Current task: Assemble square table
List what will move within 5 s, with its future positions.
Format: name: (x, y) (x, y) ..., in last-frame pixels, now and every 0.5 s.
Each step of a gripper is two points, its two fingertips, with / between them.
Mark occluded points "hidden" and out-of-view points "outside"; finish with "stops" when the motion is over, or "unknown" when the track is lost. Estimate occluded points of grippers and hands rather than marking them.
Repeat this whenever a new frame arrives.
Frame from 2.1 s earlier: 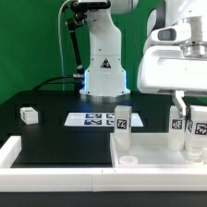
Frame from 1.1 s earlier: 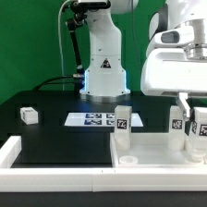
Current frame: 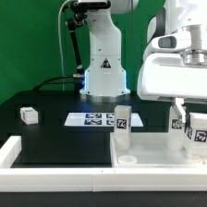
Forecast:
gripper: (190, 125)/(205, 126) (182, 124)/outside (180, 124)/outside (182, 119)/outside (171, 118)/outside (175, 124)/outside (178, 126)/outside (186, 126)/(204, 128) (184, 129)/(198, 133) (194, 127)/(198, 131) (191, 124)/(204, 133)

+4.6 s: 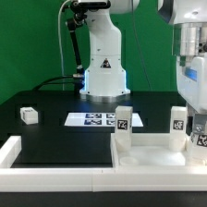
gripper: (194, 127)/(198, 131) (191, 123)/outside (186, 123)/outside (179, 126)/outside (191, 128)/(205, 132) (190, 130)/(198, 135) (195, 130)/(195, 134) (189, 126)/outside (182, 127)/outside (189, 128)/outside (192, 129)/(203, 134)

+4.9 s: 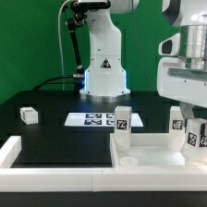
gripper: (193, 129)/(205, 133) (196, 131)/(197, 135) (201, 131)/(199, 136) (194, 129)/outside (186, 129)/outside (194, 131)/outside (194, 132)/(198, 137) (205, 135)/(204, 139) (196, 132)/outside (184, 132)/outside (185, 133)/outside

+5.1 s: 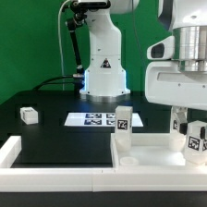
gripper: (186, 133)/outside (189, 133)/(196, 137) (196, 133)/(193, 137) (194, 130)/(205, 140) (185, 131)/outside (180, 132)/outside (191, 134)/(205, 138) (197, 135)/(204, 140) outside/(205, 142) outside/(205, 142) (199, 132)/outside

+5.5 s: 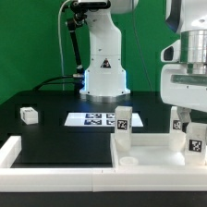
white table leg with tags: (196, 146) (196, 146) (196, 146) (197, 146) (195, 146) (191, 146) stops
gripper: (191, 133)/outside (181, 137)/outside (190, 138)/outside (191, 138)/(204, 142) (197, 138)/(200, 143) (193, 138)/(192, 141) (193, 137)/(190, 143) (184, 112)/(184, 114) (179, 111)/(179, 114) (161, 109)/(164, 111) (135, 92)/(147, 90)

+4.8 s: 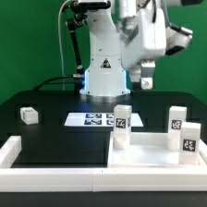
gripper: (140, 93)/(147, 91) (131, 93)/(150, 91) (92, 90)/(120, 89) (82, 93)/(113, 94) (48, 96)/(78, 98) (42, 101)/(71, 102) (45, 110)/(72, 107) (29, 112)/(54, 108) (24, 114)/(49, 109) (19, 112)/(44, 108) (18, 117)/(42, 113)

